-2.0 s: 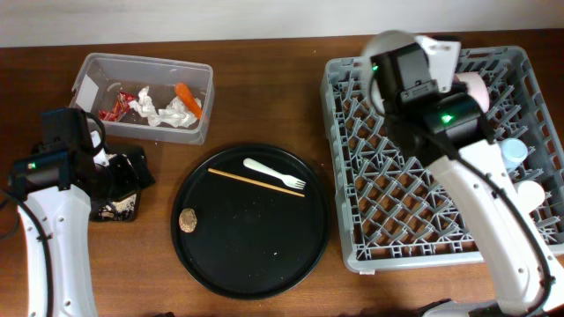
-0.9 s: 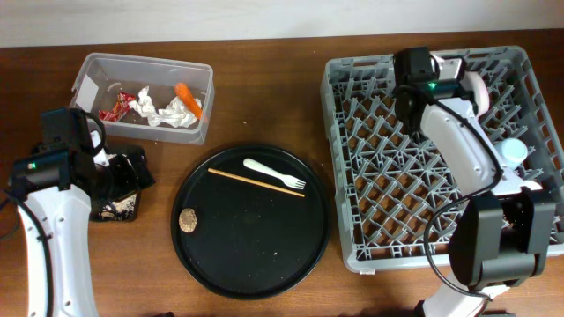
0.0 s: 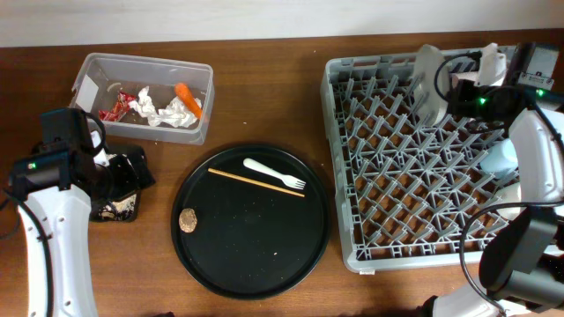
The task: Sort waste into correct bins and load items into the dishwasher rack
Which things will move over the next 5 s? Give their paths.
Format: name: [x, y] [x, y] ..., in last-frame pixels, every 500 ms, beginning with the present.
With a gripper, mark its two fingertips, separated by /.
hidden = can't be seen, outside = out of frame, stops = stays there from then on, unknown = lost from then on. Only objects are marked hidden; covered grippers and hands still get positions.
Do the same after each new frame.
grey-white plate: [430, 85] [427, 87] [428, 88] [439, 87] stops
white plastic fork: [274, 173] [274, 173] [274, 173] [274, 173] [275, 173] [298, 176] [336, 181] [374, 186] hidden [374, 186] [374, 186]
wooden chopstick: [256, 182] [256, 182] [256, 182] [256, 182] [256, 183] [258, 185] [261, 187] [264, 189] [264, 189] [264, 189] [337, 137]
round brown food scrap: [188, 220] [188, 220] [188, 220] [188, 220] [187, 219] [187, 215] [187, 209] [188, 203] [188, 203] [187, 204] [189, 199]
robot's left gripper: [104, 204]/[148, 178] [104, 204]/[148, 178] [116, 199]/[161, 177] stops
robot's right gripper: [445, 96]/[446, 96] [414, 126]/[422, 127] [304, 187]/[325, 163] [270, 184]/[282, 160] [276, 179]/[282, 165] [290, 184]/[290, 182] [376, 152]/[377, 152] [368, 186]/[391, 182] [269, 188]/[288, 167] [260, 190]/[263, 187] [332, 136]/[333, 136]

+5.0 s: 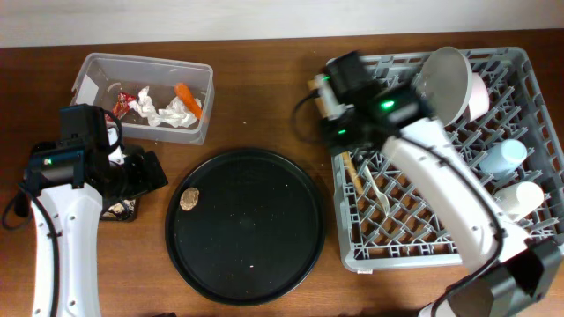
grey-white plate: [443, 87] [443, 87] [443, 87] [424, 91] [417, 92] stops
wooden chopstick: [337, 137] [367, 176] [366, 182] stops
round brown food scrap: [189, 199] [189, 199] [189, 199] [189, 199] [189, 199] [191, 199] [194, 199] hidden [84, 205] [80, 202] [80, 202]
robot's left gripper: [116, 200]/[161, 177] [116, 200]/[161, 177] [116, 200]/[161, 177] [116, 200]/[161, 177] [117, 201]/[162, 180] [178, 200]/[218, 194] [194, 198]/[205, 197] [169, 91]/[182, 90] [59, 196]/[67, 186] [93, 181]/[114, 161] [146, 211]/[195, 206]
robot's right gripper: [332, 136]/[333, 136] [378, 171]/[384, 171] [508, 100]/[508, 100] [419, 90]/[419, 90] [395, 137]/[405, 136] [377, 170]/[422, 167] [378, 174]/[423, 171] [379, 174]/[424, 171] [379, 174]/[424, 171] [360, 160]/[401, 159] [416, 198]/[466, 200]

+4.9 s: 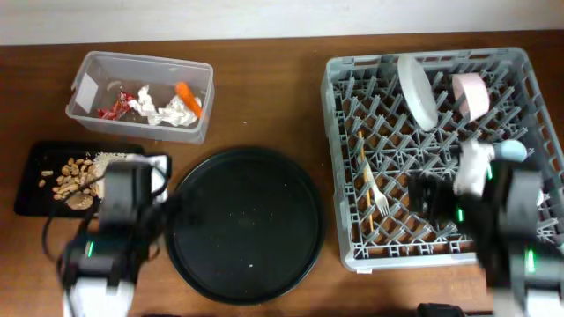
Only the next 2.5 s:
robot's left gripper: [155, 204]/[201, 197] [140, 217]/[191, 213] [140, 218]/[191, 214] [138, 217]/[187, 211] [147, 200]/[195, 201] [147, 200]/[195, 201]
robot's right gripper: [408, 175]/[454, 180] [410, 222]/[460, 220] [394, 193]/[439, 189] stops

